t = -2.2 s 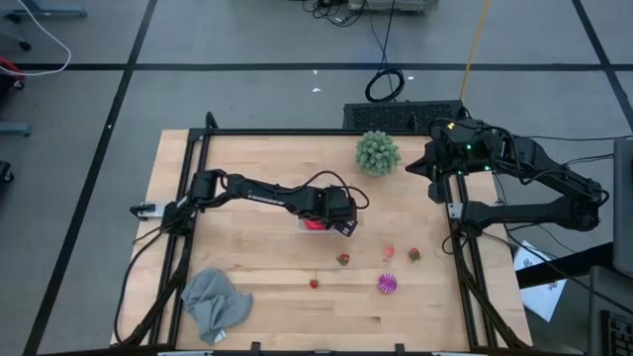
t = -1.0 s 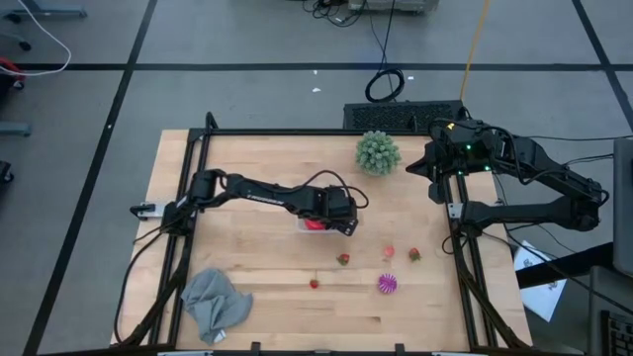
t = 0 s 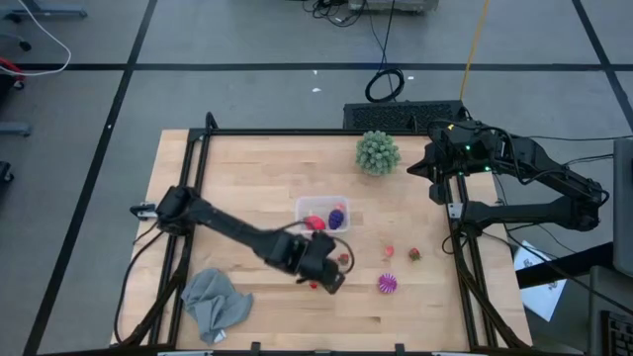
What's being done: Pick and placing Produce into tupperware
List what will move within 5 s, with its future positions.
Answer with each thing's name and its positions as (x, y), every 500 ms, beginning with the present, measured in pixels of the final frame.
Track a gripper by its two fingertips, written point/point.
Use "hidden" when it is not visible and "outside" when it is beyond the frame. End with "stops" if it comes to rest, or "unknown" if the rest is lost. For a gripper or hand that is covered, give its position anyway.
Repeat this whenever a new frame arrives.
robot's left gripper: (326, 258)/(336, 268) (330, 275)/(337, 285) (338, 274)/(344, 285) (325, 286)/(331, 292) (316, 298)/(316, 298) (320, 295)/(322, 297) (323, 294)/(325, 296) (307, 279)/(309, 280) (289, 287)/(289, 287) (301, 288)/(301, 288) (313, 282)/(313, 282)

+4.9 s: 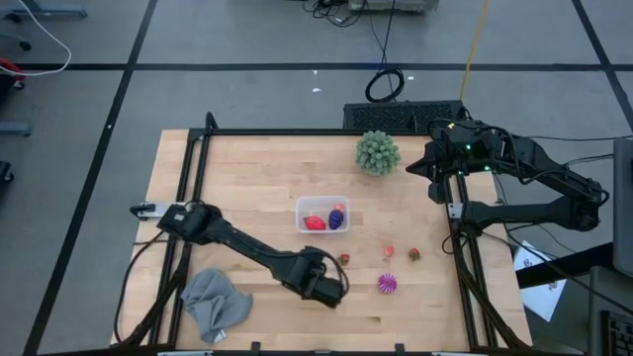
robot's left gripper: (311, 280)/(311, 280) (315, 285)/(315, 285) (314, 285)/(315, 286) (313, 281)/(320, 285) (314, 279)/(321, 284) (313, 283)/(321, 287) (312, 285)/(319, 289) (314, 285)/(321, 289) (317, 283)/(324, 287) (316, 284)/(323, 288) (315, 289)/(322, 294)

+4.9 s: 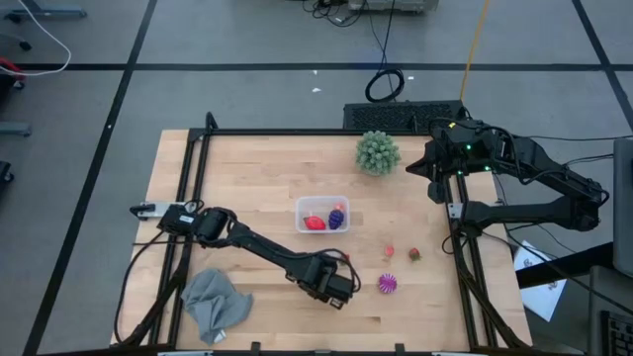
robot's left gripper: (315, 288)/(322, 293) (327, 283)/(334, 288) (323, 282)/(330, 287) (321, 281)/(328, 286) (319, 276)/(326, 281) (322, 273)/(330, 276) (319, 277)/(328, 280) stops

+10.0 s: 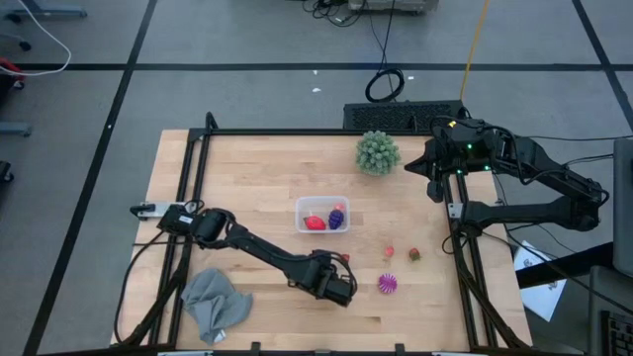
robot's left gripper: (322, 281)/(329, 283) (324, 263)/(331, 264) (326, 232)/(333, 234) (325, 219)/(332, 220) (323, 220)/(331, 221) (326, 220)/(333, 222) (325, 221)/(332, 222) (324, 221)/(332, 222) (319, 221)/(330, 223) (319, 220)/(331, 222) (326, 223)/(331, 224)

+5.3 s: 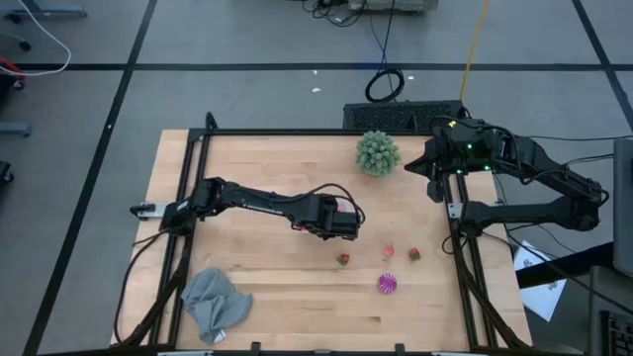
robot's left gripper: (328, 227)/(329, 227) (332, 239)/(333, 239) (347, 261)/(349, 263) (357, 272)/(358, 275) (353, 281)/(355, 283) (349, 286)/(351, 289) (349, 289)/(350, 291) (348, 280)/(351, 284) (345, 268)/(353, 278) (343, 259)/(351, 269) (341, 261)/(349, 271)

